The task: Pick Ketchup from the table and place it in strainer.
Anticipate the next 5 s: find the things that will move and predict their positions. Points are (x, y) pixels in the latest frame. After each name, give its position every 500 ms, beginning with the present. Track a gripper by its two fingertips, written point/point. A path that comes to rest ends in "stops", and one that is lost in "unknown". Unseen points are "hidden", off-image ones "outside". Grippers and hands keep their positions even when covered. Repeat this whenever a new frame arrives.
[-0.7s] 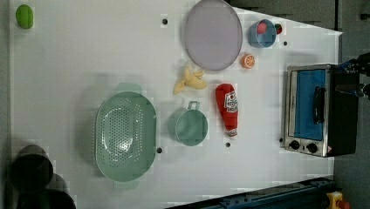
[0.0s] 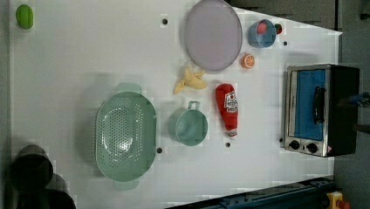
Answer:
red plush ketchup bottle: (228, 108) (228, 108) (228, 108) (228, 108) (227, 112) (234, 110) (259, 102) (251, 108) (198, 132) (156, 147) (133, 142)
black robot gripper: (338, 103)/(354, 127) (296, 104)/(313, 119) (254, 106)/(272, 111) (229, 103)/(247, 104) (218, 109)/(234, 110) (222, 109)/(236, 110) (244, 101)/(258, 102) (235, 106)/(249, 108) (182, 129)/(198, 131) (137, 143)/(156, 144) (145, 141)/(167, 142)

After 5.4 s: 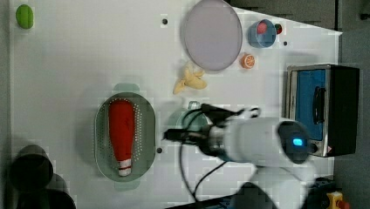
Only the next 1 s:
black robot gripper: (164, 135)/(190, 137) (251, 98)/(274, 117) (329, 95)/(338, 124)

